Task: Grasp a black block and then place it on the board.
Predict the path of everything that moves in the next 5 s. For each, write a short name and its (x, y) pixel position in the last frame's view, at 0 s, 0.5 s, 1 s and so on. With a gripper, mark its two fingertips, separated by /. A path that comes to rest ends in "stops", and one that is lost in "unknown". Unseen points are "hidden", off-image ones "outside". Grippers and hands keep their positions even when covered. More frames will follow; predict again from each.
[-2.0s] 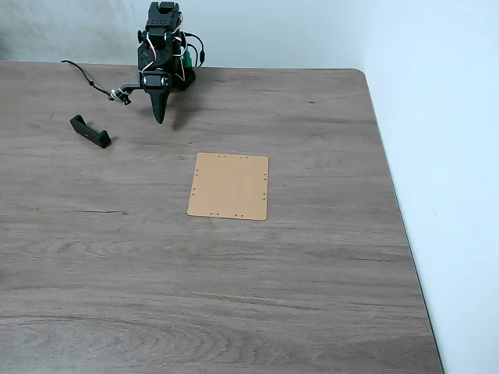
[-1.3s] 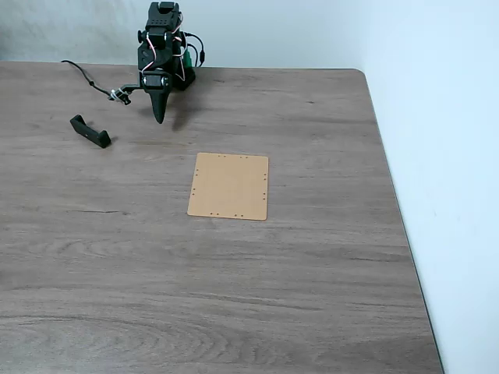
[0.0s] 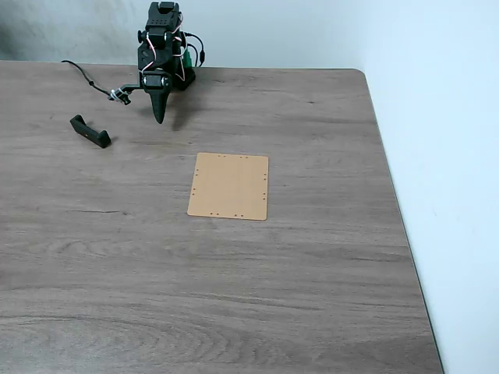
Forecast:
gripper: (160, 125)/(160, 125) (162, 126)/(162, 126) (141, 112)/(141, 112) (119, 100)/(119, 100) (93, 104)/(97, 105) (76, 114)/(91, 115) (67, 123)/(84, 123) (64, 126)/(81, 125) (66, 129)/(82, 129) (69, 133)/(78, 132) (71, 131)/(71, 131)

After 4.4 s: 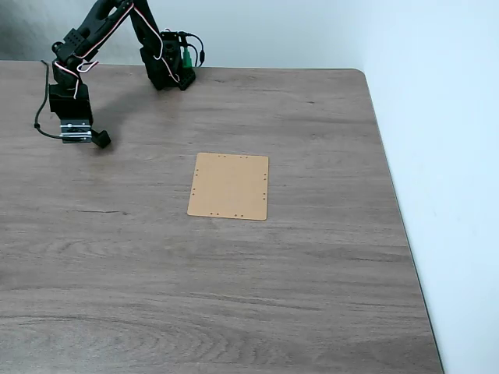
black block: (90, 132) (80, 132) (90, 131) (141, 143) (187, 158) (218, 175) (228, 184) stops
gripper: (69, 132)/(82, 132) (69, 132)/(69, 132) (85, 130)/(85, 130) (136, 148)/(136, 148) (196, 164)/(196, 164) (224, 173)/(224, 173) (229, 174)/(240, 175) (203, 157)/(204, 156) (149, 129)/(149, 129) (154, 123)/(154, 123) (161, 127)/(161, 127)

